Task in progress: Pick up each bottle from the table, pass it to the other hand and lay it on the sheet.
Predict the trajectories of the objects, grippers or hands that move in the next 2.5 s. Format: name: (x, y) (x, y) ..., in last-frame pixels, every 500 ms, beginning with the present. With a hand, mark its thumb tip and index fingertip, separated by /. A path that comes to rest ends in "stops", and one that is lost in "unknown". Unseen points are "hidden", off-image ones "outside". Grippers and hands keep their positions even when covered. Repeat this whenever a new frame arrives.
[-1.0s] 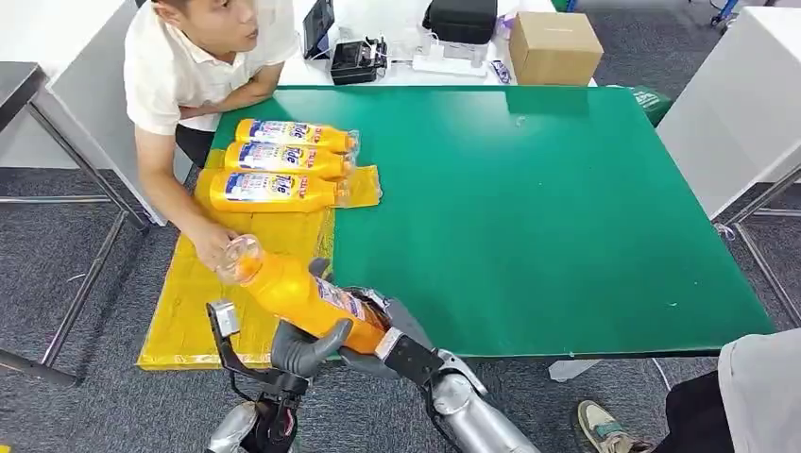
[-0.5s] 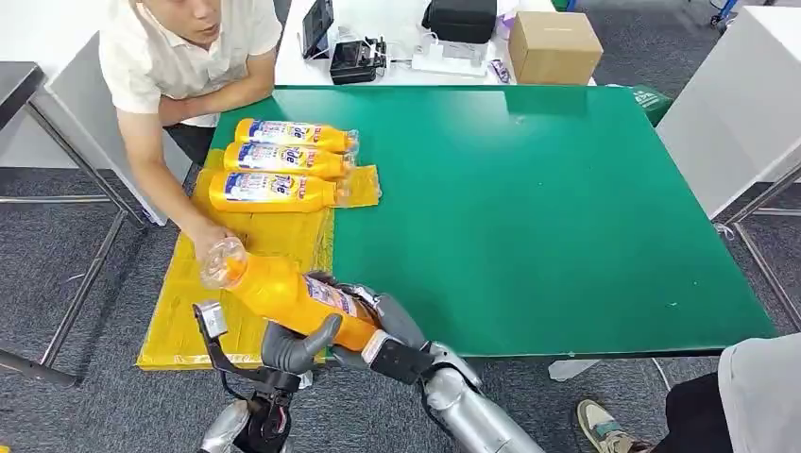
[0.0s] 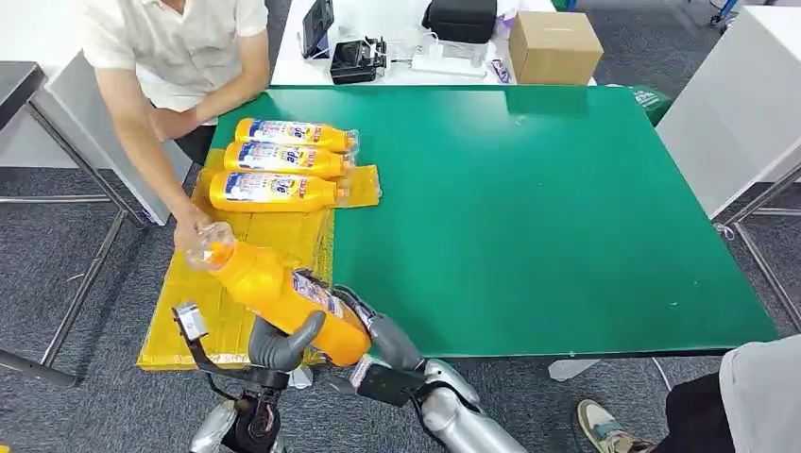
orange detergent bottle: (285, 299) (290, 280) (295, 264) (301, 264) (306, 263) (310, 263)
left robot hand: (319, 314)/(302, 272) (307, 290)/(300, 253) (297, 269)/(294, 236) (292, 265)/(275, 223) (287, 261)/(257, 211) (283, 258)/(242, 200)
right robot hand: (332, 379)/(333, 290) (346, 380)/(336, 303) (358, 380)/(341, 312) (362, 377)/(350, 307) (367, 375)/(358, 302) (370, 373)/(365, 298)
human hand on the left: (208, 230)/(194, 258) (192, 179)/(184, 197) (182, 137)/(179, 147) (196, 135)/(193, 146) (211, 132)/(207, 144) (223, 130)/(218, 143)
human hand on the right: (154, 114)/(153, 130) (175, 74)/(172, 84) (194, 43)/(190, 48) (207, 43)/(202, 49) (219, 43)/(214, 50) (229, 44)/(224, 51)

